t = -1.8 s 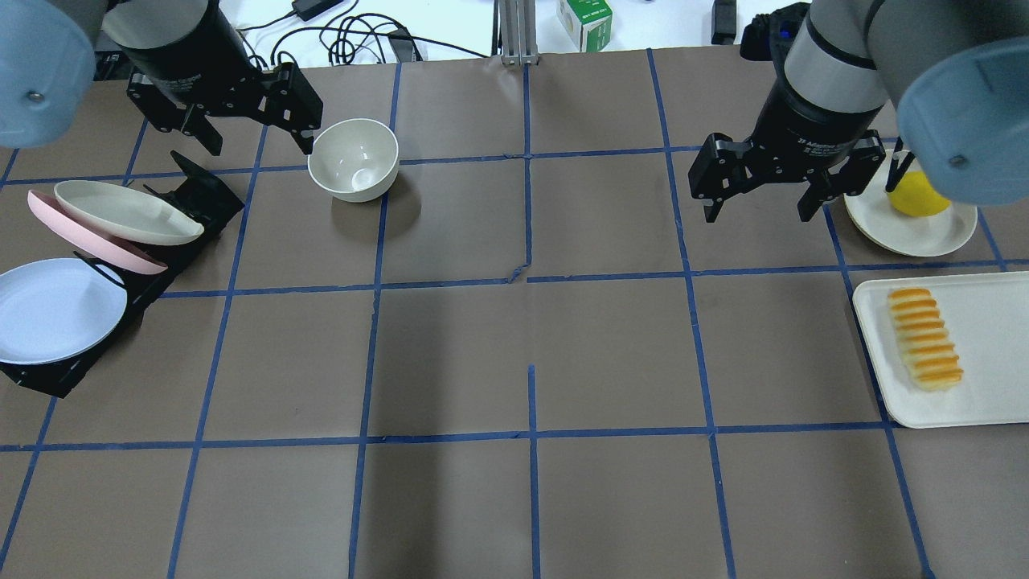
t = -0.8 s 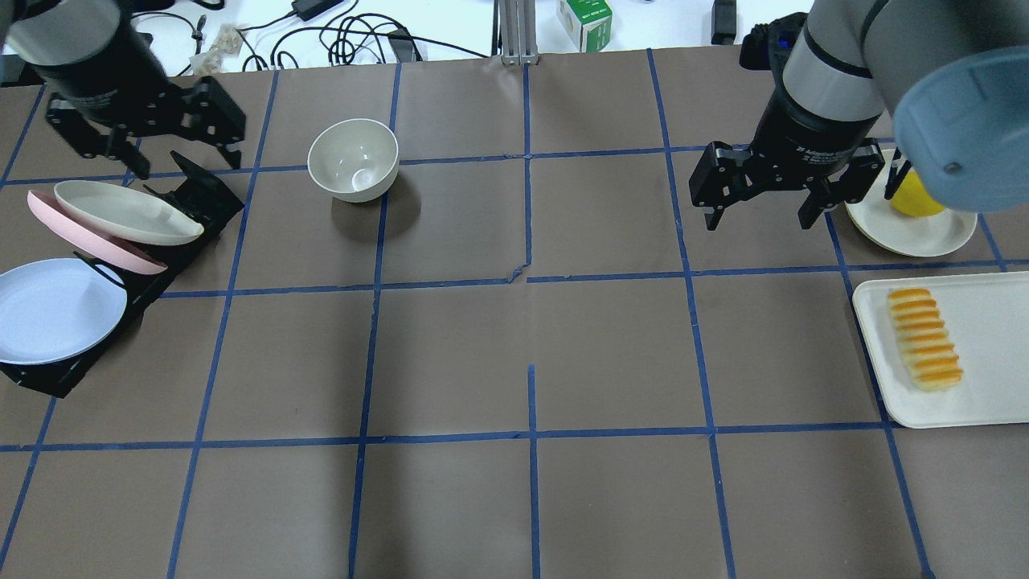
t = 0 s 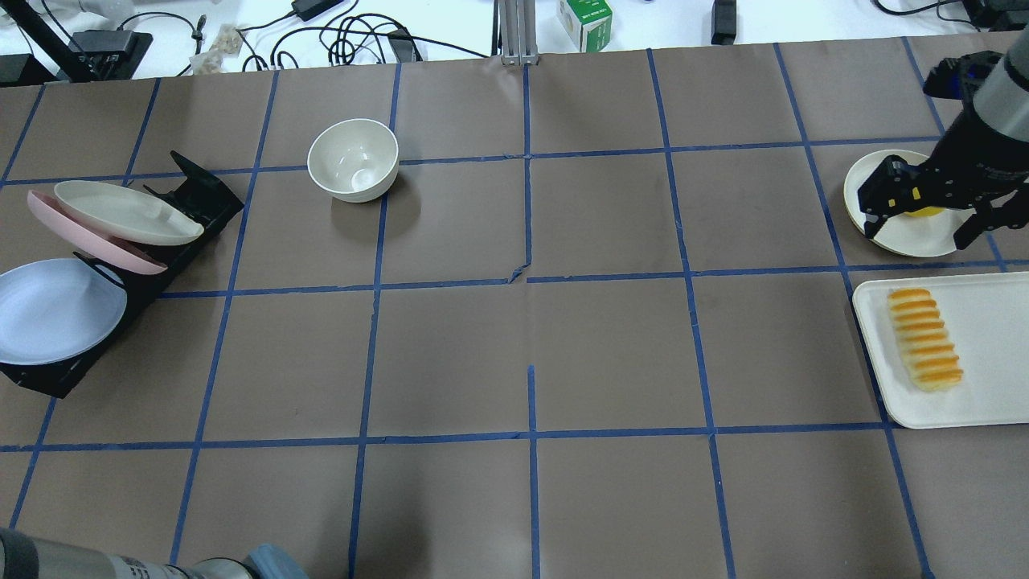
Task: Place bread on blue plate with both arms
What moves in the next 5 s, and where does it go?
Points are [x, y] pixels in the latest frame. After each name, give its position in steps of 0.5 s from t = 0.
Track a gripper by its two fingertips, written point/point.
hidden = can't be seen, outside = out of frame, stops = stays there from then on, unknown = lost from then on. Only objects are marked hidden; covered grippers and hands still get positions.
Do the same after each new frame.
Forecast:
blue plate: [51, 310] [51, 310] [51, 310] [51, 310] [49, 311] [43, 310] [27, 310] [9, 305] [141, 284] [321, 259] [472, 253]
ridged golden bread: [924, 338] [924, 338] [924, 338] [924, 338] [925, 338] [931, 338] [947, 323] [916, 288] [862, 278] [803, 275] [756, 271]
robot's left gripper: outside outside/[2, 289] outside outside outside outside outside outside outside [242, 246]/[242, 246] [411, 265]/[411, 265]
robot's right gripper: [868, 231]/[951, 242] [911, 268]/[986, 278] [897, 293]/[966, 303] [894, 309]/[961, 317] [887, 317]/[948, 323] [917, 315]/[933, 317] [938, 295]/[948, 297] [904, 255]/[913, 256] [832, 237]/[841, 238] [762, 240]/[770, 241] [749, 238]/[757, 239]

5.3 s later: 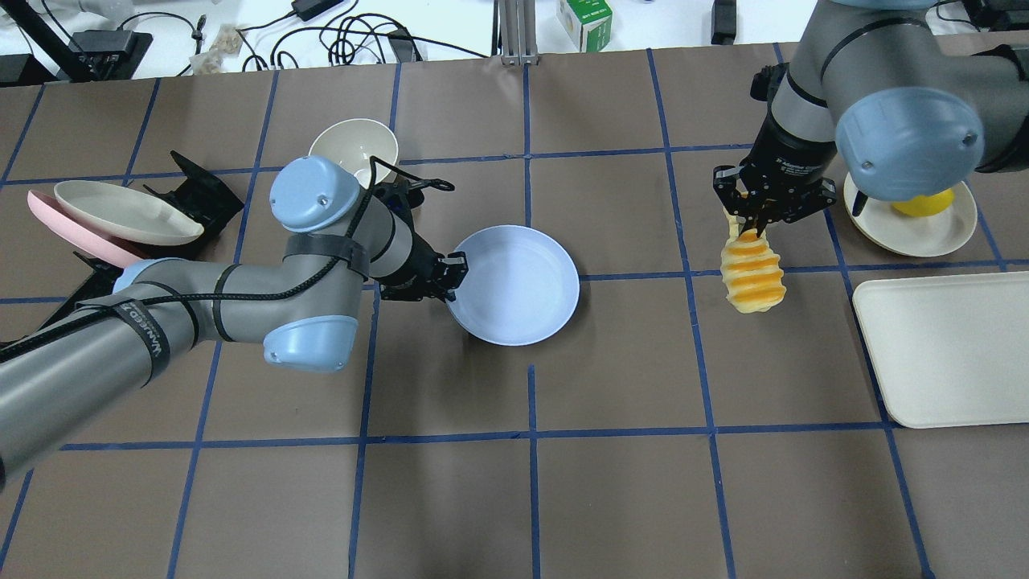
blue plate: [513, 285] [530, 308] stops
ridged golden bread: [751, 267] [725, 264] [658, 257] [567, 278] [530, 310] stops
robot's left gripper: [449, 295]/[449, 295] [470, 316]/[470, 316] [402, 268]/[452, 249] [244, 194]/[319, 189] [223, 166]/[302, 161] [263, 167]/[341, 170] [234, 179]/[313, 181] [233, 184]/[312, 186] [236, 178]/[315, 179] stops
robot's right gripper: [742, 233]/[751, 234] [718, 231]/[725, 232] [658, 224]/[666, 225] [564, 247]/[571, 249] [522, 279]/[529, 280] [514, 294]/[527, 295] [492, 284]/[547, 291] [531, 221]/[596, 228] [647, 183]/[722, 194] [695, 180]/[777, 190] [716, 180]/[802, 188]

